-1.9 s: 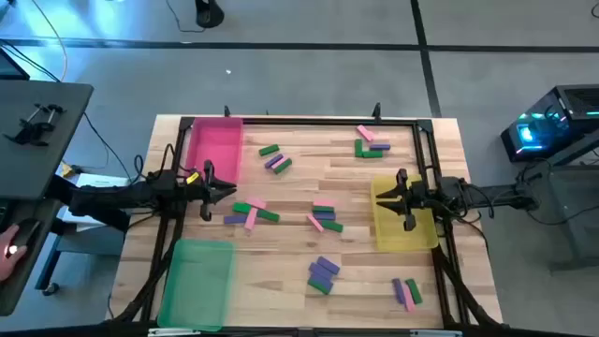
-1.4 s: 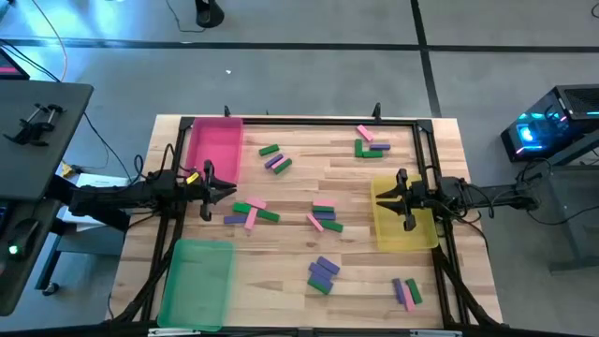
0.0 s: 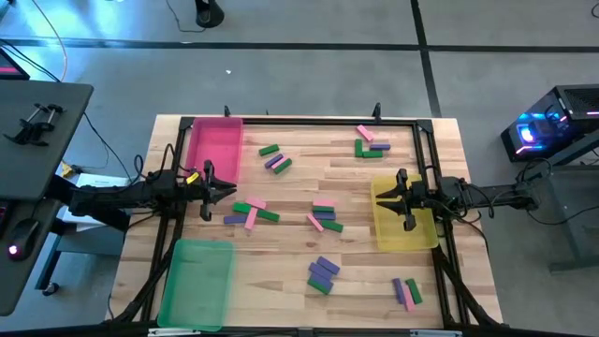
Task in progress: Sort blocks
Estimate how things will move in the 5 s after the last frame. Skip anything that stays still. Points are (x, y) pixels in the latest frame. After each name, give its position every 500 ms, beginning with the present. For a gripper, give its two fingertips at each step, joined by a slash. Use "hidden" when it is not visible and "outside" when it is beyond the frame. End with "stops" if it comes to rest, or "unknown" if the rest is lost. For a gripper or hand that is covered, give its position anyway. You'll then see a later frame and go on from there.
robot's left gripper: (237, 187)/(237, 189) (237, 187)/(237, 189) (237, 187)/(237, 189) (237, 187)/(237, 189) (237, 186)/(237, 188) (236, 181)/(236, 182) (234, 184)/(234, 186) (236, 195)/(236, 195) (244, 194)/(244, 194) (262, 214)/(262, 214) (265, 220)/(265, 220)
robot's right gripper: (376, 202)/(375, 197) (376, 202)/(375, 197) (376, 202)/(375, 197) (376, 201)/(375, 197) (389, 206)/(386, 202) (386, 227)/(383, 222) (360, 240)/(359, 233) (373, 267)/(375, 253) (392, 279)/(400, 269) (395, 286)/(403, 278) (395, 286)/(400, 281)

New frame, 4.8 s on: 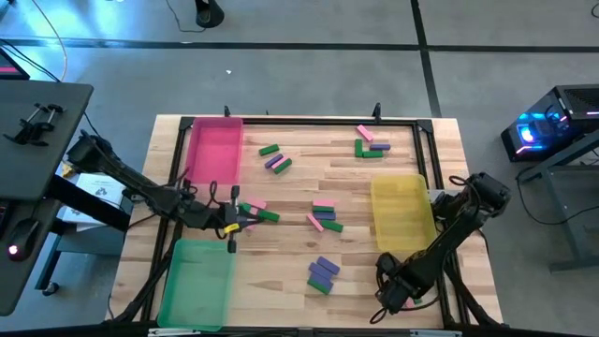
pink block: (408, 298) (413, 295) (418, 293) (419, 292) (419, 292) (419, 292) hidden hidden hidden (419, 292) (419, 292)
green block: (414, 291) (418, 288) (423, 285) (424, 285) (424, 285) (424, 285) hidden hidden hidden hidden hidden
robot's left gripper: (265, 220)/(265, 221) (265, 218)/(265, 219) (265, 218)/(265, 219) (265, 221)/(265, 221) (270, 223)/(270, 224) (291, 241)/(291, 241) (306, 265)/(305, 267) (313, 278)/(307, 288) (314, 275)/(310, 285) (313, 280)/(310, 285) (310, 287)/(309, 289)
robot's right gripper: (394, 287)/(403, 279) (387, 281)/(388, 280) (383, 229)/(384, 227) (397, 210)/(399, 208) (394, 207)/(403, 201) (376, 206)/(385, 196) (358, 254)/(362, 240) (349, 266)/(353, 252) stops

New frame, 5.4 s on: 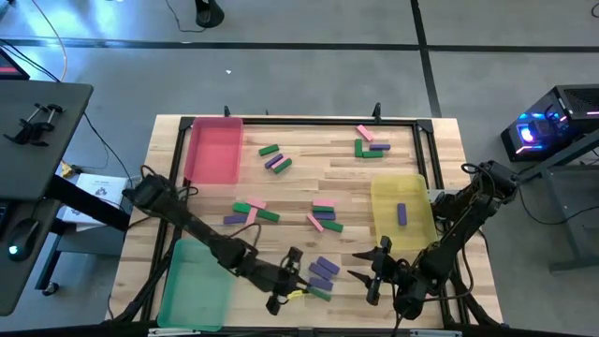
green block: (319, 294) (284, 265) hidden hidden hidden hidden hidden (219, 159) stops
robot's left gripper: (310, 288)/(309, 290) (270, 256)/(270, 258) (223, 169)/(224, 170) (214, 157)/(215, 158) (216, 156)/(218, 157) (210, 151)/(219, 157) (235, 151)/(244, 160) (288, 206)/(288, 218) (313, 233)/(311, 245) (318, 223)/(317, 234) (316, 217)/(313, 227)

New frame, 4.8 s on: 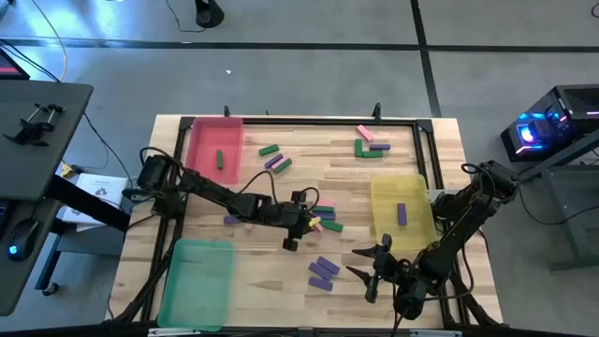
pink block: (315, 223) (315, 223) (315, 225) (311, 242) (302, 248) hidden hidden hidden hidden (204, 286) (204, 286)
robot's left gripper: (316, 217)/(314, 228) (315, 219)/(312, 229) (313, 223)/(311, 233) (307, 237)/(306, 241) (306, 241)/(306, 246) (255, 265)/(255, 271) (202, 284)/(205, 288) (197, 280)/(202, 286) (214, 270)/(220, 283) (274, 232)/(275, 244) (282, 214)/(279, 224)

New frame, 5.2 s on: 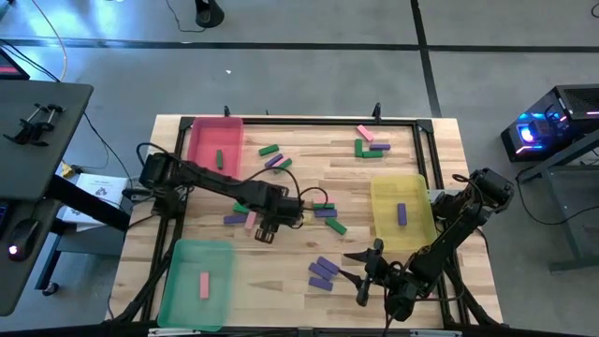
green block: hidden hidden hidden (254, 143) hidden hidden hidden hidden (212, 145) stops
robot's left gripper: (278, 213)/(275, 223) (272, 211)/(269, 220) (284, 208)/(283, 212) (252, 138)/(255, 142) (222, 144)/(225, 146) (214, 145)/(219, 148) (213, 140)/(224, 145) (257, 138)/(263, 147) (271, 163)/(276, 171) (263, 165)/(268, 171) (263, 163)/(267, 168)

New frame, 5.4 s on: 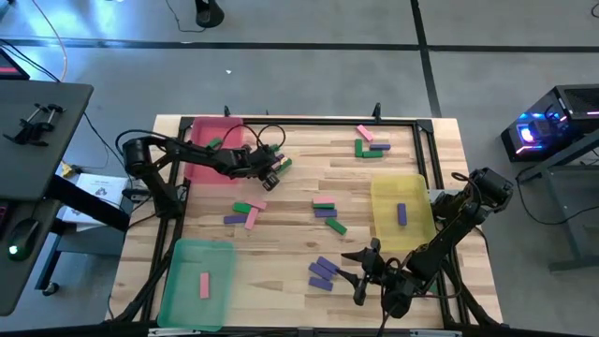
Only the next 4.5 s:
purple block: (275, 160) (320, 142) (328, 139) (328, 139) (328, 139) (328, 139) (328, 139) (328, 139) hidden (341, 146)
pink block: (279, 163) (309, 174) (314, 176) stops
green block: (283, 166) (287, 192) (288, 198) (288, 198) (288, 198) hidden (288, 198) stops
robot's left gripper: (267, 166)/(269, 168) (279, 165)/(279, 165) (309, 150)/(309, 150) (321, 136)/(327, 142) (313, 150)/(318, 160) (295, 204)/(298, 213) (275, 208)/(279, 217) stops
robot's right gripper: (336, 269)/(341, 255) (343, 272)/(348, 258) (350, 269)/(355, 255) (353, 274)/(357, 259) (348, 262)/(353, 249) (328, 201)/(334, 189) (329, 150)/(330, 139) (329, 147)/(327, 136) (333, 145)/(333, 141) (327, 142)/(328, 139)

